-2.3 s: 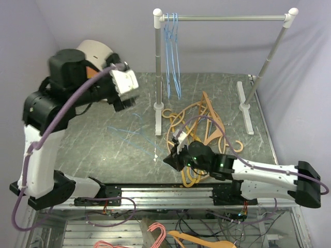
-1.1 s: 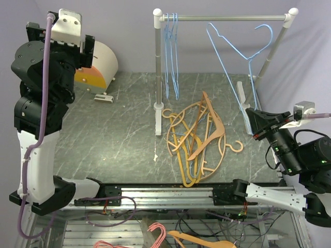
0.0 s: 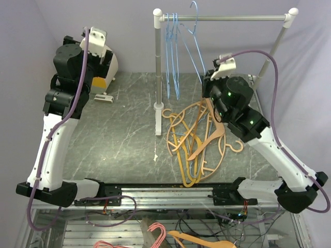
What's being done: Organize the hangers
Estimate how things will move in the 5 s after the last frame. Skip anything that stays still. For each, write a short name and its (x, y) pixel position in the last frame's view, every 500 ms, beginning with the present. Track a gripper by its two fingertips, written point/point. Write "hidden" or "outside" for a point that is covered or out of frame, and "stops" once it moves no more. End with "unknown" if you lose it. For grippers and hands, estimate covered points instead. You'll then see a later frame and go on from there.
blue wire hanger: (193, 44) (183, 44) (179, 49) (178, 53) (179, 58) (183, 57) (182, 57) (177, 58) (174, 56) (171, 54) (170, 54)
left gripper: (110, 52)/(68, 37) (120, 73)/(95, 66) (135, 102)/(116, 92) (156, 129)/(144, 113) (187, 144)/(183, 127) (216, 120)/(205, 109) (211, 115)/(203, 108) (205, 115)/(201, 111) (201, 116)/(199, 114) (203, 114)/(201, 112) (203, 109)/(201, 107)
right gripper: (203, 83)/(205, 81) (192, 74)/(194, 72) (178, 78)/(186, 73) (179, 83)/(193, 77) (206, 90)/(227, 89) (223, 95)/(242, 96) (228, 98)/(248, 100) (223, 102)/(242, 104) (220, 106)/(239, 106) (220, 107)/(240, 108) (227, 109)/(249, 110)

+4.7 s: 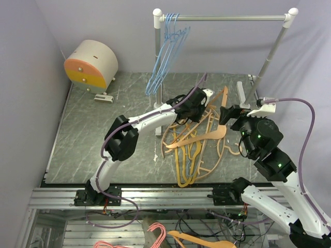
blue wire hanger: (171, 54) (170, 54) (173, 50) (173, 50) (173, 52) (172, 53) (172, 54) (173, 56) (175, 56) stops
wooden hanger with metal hook: (206, 126) (206, 120) (200, 98) (193, 79) (193, 74) (195, 75) (195, 75) (198, 69) (212, 78) (219, 85) (205, 65)
left gripper: (204, 113)/(202, 111) (202, 107)/(200, 105) (189, 86)/(187, 83) (182, 71)/(179, 67) (181, 68)/(179, 64) (183, 68)/(180, 65) (183, 69)/(180, 66) (186, 68)/(180, 64) (189, 70)/(176, 62) (176, 68)/(159, 59) (140, 62)/(115, 53)
right gripper: (221, 107)/(241, 109) (231, 109)/(254, 111) (233, 114)/(254, 108) (221, 127)/(238, 112) (198, 121)/(209, 107) (179, 115)/(187, 103) (173, 106)/(178, 99) (179, 101)/(182, 98) (199, 109)/(201, 107) (212, 111)/(215, 109) (205, 86)/(208, 85)

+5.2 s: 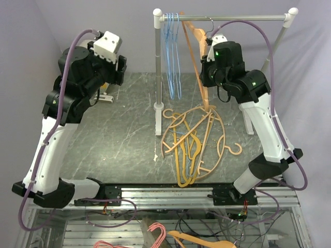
blue wire hanger: (177, 57) (176, 57) (177, 57) (177, 56) (177, 56) (177, 59) (176, 56) (175, 55) (174, 54) (170, 53) (170, 53)
wooden hanger with metal hook: (199, 57) (208, 48) (223, 46) (239, 46) (250, 61) (241, 58) (238, 57) (238, 54) (241, 51) (235, 49) (242, 51)
left gripper: (125, 59)/(96, 51) (113, 73)/(85, 63) (110, 74)/(82, 64) (111, 74)/(82, 64) (114, 79)/(85, 61) (159, 130)/(149, 109) (199, 142)/(191, 124) (207, 133)/(197, 118) (204, 124)/(193, 113) (180, 120)/(170, 113) (174, 123)/(169, 118)
right gripper: (202, 75)/(205, 74) (209, 67)/(212, 66) (220, 64)/(224, 63) (234, 64)/(238, 63) (238, 55)/(250, 62) (248, 63)/(270, 63) (250, 87)/(275, 83) (246, 94)/(270, 90) (236, 94)/(257, 91) (234, 94)/(254, 90) (233, 94)/(253, 90)

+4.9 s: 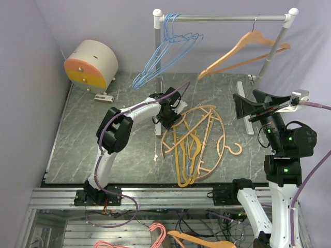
wooden hanger with metal hook: (245, 52) (232, 51) (239, 55) (238, 55) (238, 56) (235, 56) (237, 56) (237, 60) (239, 59) (240, 60) (243, 59)
peach curved plastic hanger: (182, 125) (182, 126) (190, 133) (187, 136) (182, 142) (179, 144) (177, 140) (179, 132) (180, 133) (182, 138) (182, 141)
peach curved plastic hanger: (215, 147) (216, 151) (222, 164) stops
left gripper: (176, 122)/(170, 117) (170, 126)/(168, 124) (175, 128)/(172, 126) (167, 128)/(164, 126) (160, 133)/(158, 131) (157, 135)/(156, 132) (155, 133)/(156, 129) (160, 127)/(161, 123) (162, 127)/(163, 122) (165, 130)/(167, 126) (167, 133)/(168, 128)
right gripper: (233, 94)/(253, 90) (233, 94)/(253, 90) (236, 97)/(257, 92) (268, 96)/(296, 93) (284, 110)/(308, 105) (268, 134)/(284, 122) (196, 128)/(212, 117) (172, 137)/(178, 122) (160, 150)/(158, 131) (147, 152)/(148, 131) (145, 151)/(135, 141)

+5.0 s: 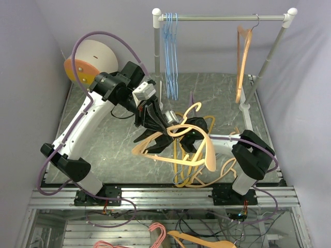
wooden hanger with metal hook: (244, 59) (243, 60) (243, 59) (244, 59) (241, 59) (241, 58) (240, 59) (239, 59) stops
peach curved plastic hanger: (182, 142) (198, 156) (203, 172) (148, 166) (141, 148) (159, 156) (182, 141) (202, 118) (214, 104) (228, 69) (222, 54)
left gripper: (167, 133)/(169, 129) (169, 136)/(170, 132) (161, 137)/(173, 121) (153, 132)/(162, 105) (118, 74)/(85, 39) (92, 74)/(43, 55) (90, 77)/(41, 60) (95, 79)/(47, 61) (98, 78)/(53, 61) (99, 77)/(55, 60) (100, 78)/(56, 60)
right gripper: (145, 151)/(134, 142) (141, 149)/(139, 146) (150, 152)/(149, 149) (170, 156)/(170, 153) (183, 143)/(183, 140) (183, 146)/(185, 143) (197, 135)/(200, 133) (215, 117)/(218, 115) (236, 106)/(240, 104) (261, 81)/(265, 79) (259, 65)/(263, 64)

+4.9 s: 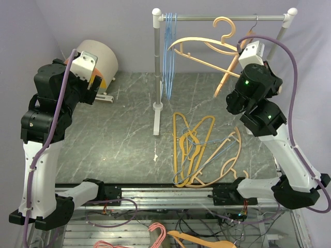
blue wire hanger: (173, 56) (186, 50) (186, 61) (179, 56) (183, 57) (177, 57) (177, 56) (174, 55) (177, 58) (179, 60) (181, 56)
wooden hanger with metal hook: (236, 59) (237, 58) (235, 58) (242, 53) (240, 59) (242, 60) (247, 58) (248, 58) (248, 60) (248, 61) (242, 57)
peach curved plastic hanger: (220, 53) (234, 58) (244, 59) (252, 66) (264, 75) (272, 72) (243, 49) (229, 38) (219, 44) (209, 51) (207, 52)
left gripper: (100, 78)/(56, 60) (100, 79)/(57, 61) (99, 83)/(57, 66) (104, 87)/(64, 69) (106, 90)/(69, 72) (107, 90)/(71, 72) (109, 88)/(75, 72) (112, 87)/(81, 72) (113, 87)/(84, 73) (115, 89)/(87, 75) (119, 103)/(97, 90)
right gripper: (257, 64)/(261, 63) (269, 71)/(272, 70) (281, 77)/(284, 76) (286, 85)/(290, 84) (298, 96)/(301, 95) (303, 97)/(307, 96) (272, 65)/(275, 64) (253, 52)/(258, 51) (240, 55)/(248, 57) (226, 61)/(239, 64) (195, 103)/(241, 92)

